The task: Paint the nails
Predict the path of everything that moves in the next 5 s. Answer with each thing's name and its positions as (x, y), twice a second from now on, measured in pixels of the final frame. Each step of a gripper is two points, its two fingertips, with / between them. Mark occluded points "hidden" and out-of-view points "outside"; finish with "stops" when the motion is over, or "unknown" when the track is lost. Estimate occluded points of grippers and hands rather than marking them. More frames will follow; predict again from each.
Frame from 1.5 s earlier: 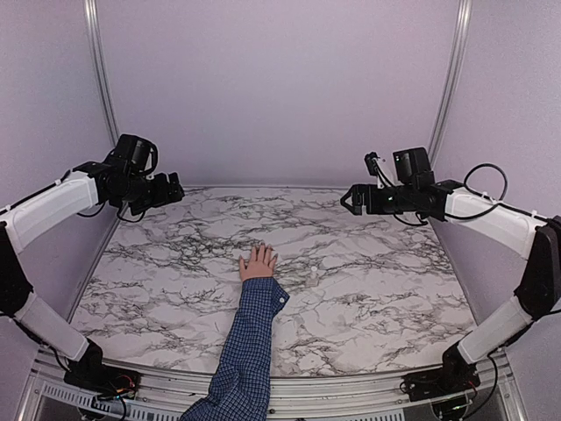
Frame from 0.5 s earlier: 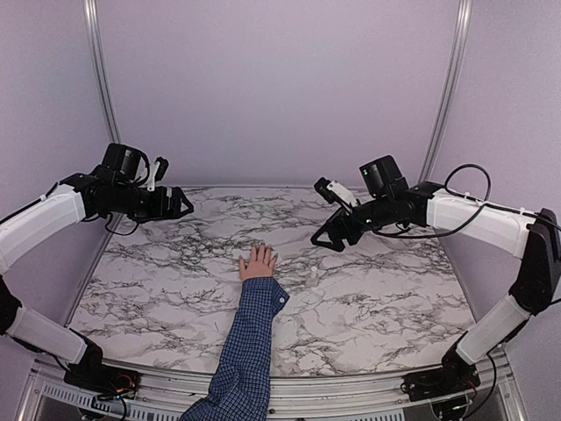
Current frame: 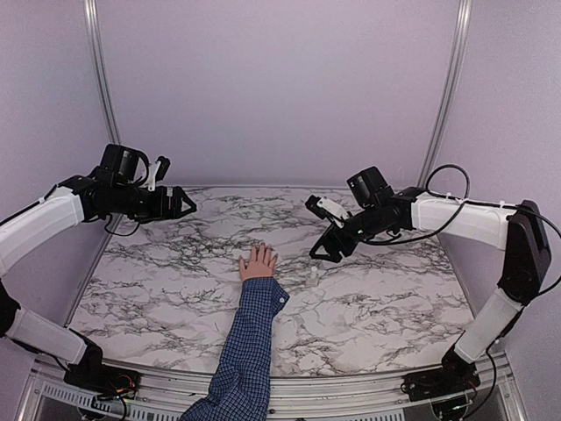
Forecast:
clear nail polish bottle with white cap: (313, 277) (313, 277) (313, 277) (313, 277) (313, 277) (310, 269) (296, 241) (268, 237) (264, 242) (265, 239) (265, 234)
robot's left gripper: (169, 212)/(195, 208) (170, 213)/(196, 209) (170, 214)/(196, 210) (171, 214)/(197, 210) (174, 218)/(199, 215) (175, 215)/(201, 213) (210, 227)/(230, 239) (238, 231)/(250, 253) (250, 231)/(258, 247) (262, 242)/(268, 253) (266, 237)/(270, 244)
robot's right gripper: (311, 255)/(323, 240) (309, 271)/(319, 257) (307, 268)/(316, 255) (306, 272)/(313, 261) (309, 274)/(314, 267) (309, 266)/(311, 263) (291, 231)/(293, 229) (269, 216)/(271, 214) (265, 229)/(267, 226) stops

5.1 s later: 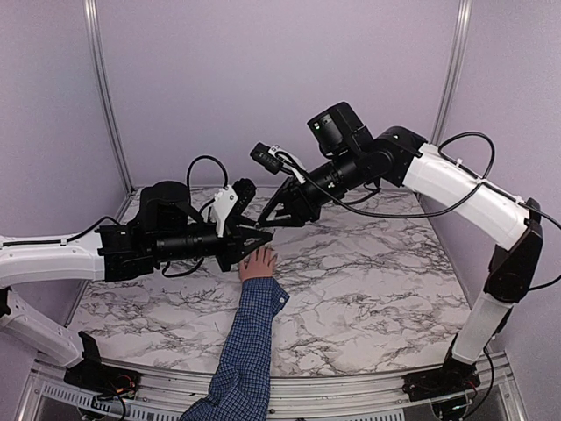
clear nail polish bottle with white cap: (261, 230) (259, 208) (258, 190) (256, 190) (255, 190) (256, 187) (256, 185) (256, 185) (257, 184) (258, 183) (261, 174)
robot's left gripper: (266, 230)/(270, 237) (257, 201)/(263, 205) (258, 195)/(264, 198) (257, 197)/(264, 201) (255, 197)/(262, 200) (256, 192)/(263, 195) (256, 191)/(263, 194) (256, 190)/(263, 193) (255, 190)/(263, 193) (259, 190)/(266, 194) (263, 182)/(269, 187)
robot's right gripper: (261, 222)/(266, 213) (256, 179)/(267, 176) (256, 169)/(266, 169) (252, 175)/(257, 175) (249, 175)/(254, 175) (249, 178)/(253, 177) (246, 177)/(254, 177) (249, 172)/(253, 172) (249, 173)/(253, 172) (251, 174)/(255, 173) (251, 165)/(253, 164)

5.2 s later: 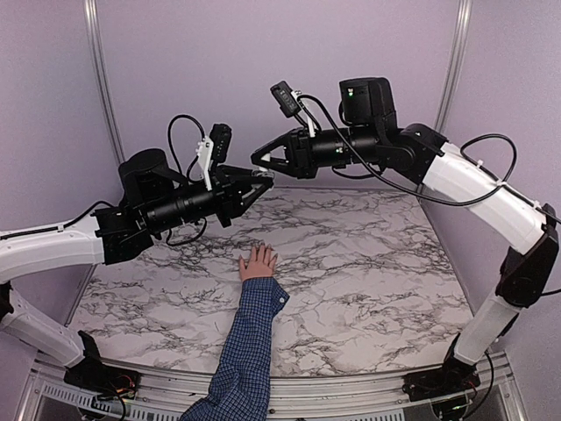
clear nail polish bottle with white cap: (263, 171) (261, 170) (260, 169) (259, 169) (259, 169) (262, 161) (265, 164) (268, 173) (261, 180) (241, 187) (253, 203)
robot's left gripper: (267, 178)/(272, 183) (271, 172)/(275, 177) (260, 172)/(266, 176) (260, 174)/(266, 178) (260, 177)/(266, 180) (266, 167)/(269, 172) (272, 161)/(271, 166) (276, 175)/(277, 180) (262, 187)/(265, 192) (241, 191)/(246, 196) (253, 208)/(258, 212)
robot's right gripper: (252, 160)/(254, 158) (251, 153)/(255, 148) (254, 158)/(262, 157) (255, 158)/(262, 158) (255, 161)/(259, 160) (256, 150)/(258, 148) (260, 140)/(259, 137) (264, 150)/(263, 139) (293, 149)/(307, 143) (260, 172)/(283, 176) (252, 177)/(268, 179)

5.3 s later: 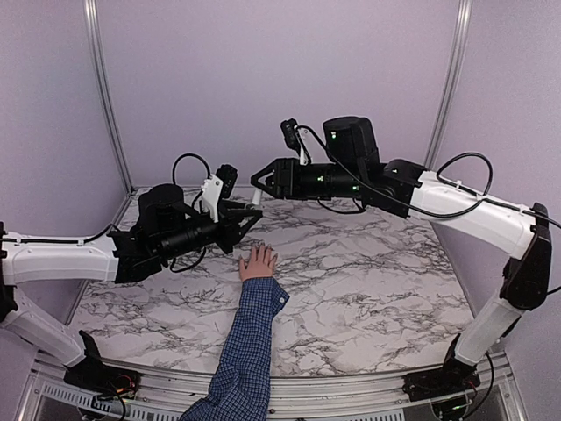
clear nail polish bottle with white cap: (254, 204) (257, 203) (258, 202) (260, 196) (262, 189) (264, 183) (255, 173) (250, 183) (251, 192) (250, 190) (254, 183)
robot's left gripper: (254, 209)/(260, 214) (256, 209)/(262, 213) (257, 207)/(263, 211) (257, 199)/(262, 203) (269, 180)/(270, 185) (268, 184)/(268, 190) (255, 181)/(259, 186) (252, 191)/(258, 195) (251, 199)/(257, 203) (251, 195)/(256, 200) (258, 191)/(260, 197)
robot's right gripper: (253, 180)/(267, 182) (251, 185)/(262, 187) (254, 188)/(258, 188) (250, 178)/(253, 178) (255, 154)/(256, 153) (252, 166)/(251, 160) (247, 167)/(257, 166) (248, 174)/(259, 176) (250, 179)/(253, 180) (248, 175)/(251, 175) (249, 167)/(251, 166)

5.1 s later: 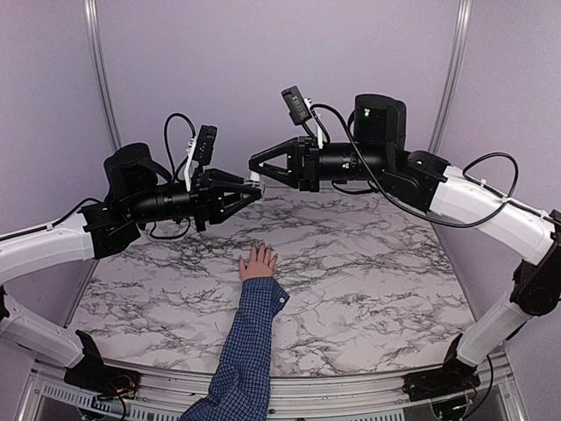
clear nail polish bottle with white cap: (254, 182) (257, 185) (253, 187) (248, 184) (249, 188) (248, 187) (251, 181) (253, 176) (252, 172) (250, 171) (247, 178)
robot's left gripper: (259, 189)/(260, 195) (263, 192)/(263, 198) (255, 190)/(258, 195) (247, 189)/(252, 193) (249, 194)/(254, 198) (250, 195)/(255, 199) (257, 183)/(259, 187) (259, 181)/(259, 186) (261, 186)/(263, 191) (250, 176)/(254, 180) (249, 183)/(253, 187)
robot's right gripper: (250, 165)/(251, 163) (251, 164)/(250, 156) (245, 164)/(254, 162) (248, 172)/(258, 173) (244, 176)/(250, 178) (246, 176)/(249, 177) (247, 161)/(249, 160) (248, 159)/(250, 158) (245, 166)/(251, 161) (248, 164)/(259, 166) (243, 165)/(249, 167)

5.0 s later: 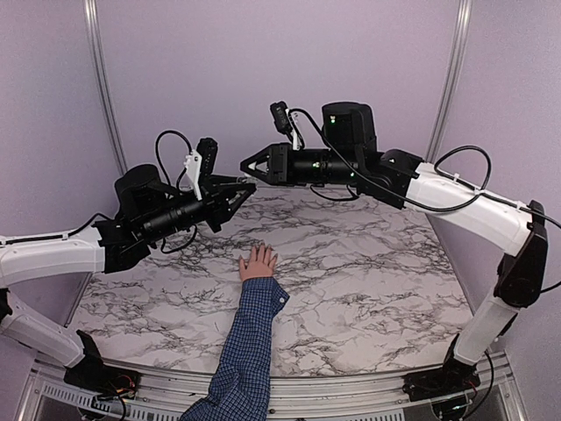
clear nail polish bottle with white cap: (247, 178) (247, 182) (251, 182) (252, 181) (248, 179) (247, 178) (250, 177) (255, 180) (257, 184) (250, 176) (249, 179)
robot's left gripper: (248, 183)/(253, 188) (248, 187)/(253, 191) (252, 187)/(257, 191) (253, 187)/(258, 191) (248, 184)/(254, 188) (247, 183)/(253, 187) (254, 186)/(258, 191) (259, 182)/(258, 189) (261, 193)/(263, 200) (250, 180)/(255, 184) (249, 184)/(255, 189)
robot's right gripper: (243, 166)/(249, 167) (245, 171)/(249, 171) (247, 172)/(251, 171) (238, 171)/(253, 170) (245, 163)/(253, 165) (247, 163)/(251, 164) (251, 163)/(254, 163) (252, 155)/(252, 153) (254, 152)/(257, 147) (242, 149)/(257, 151) (244, 164)/(254, 165)

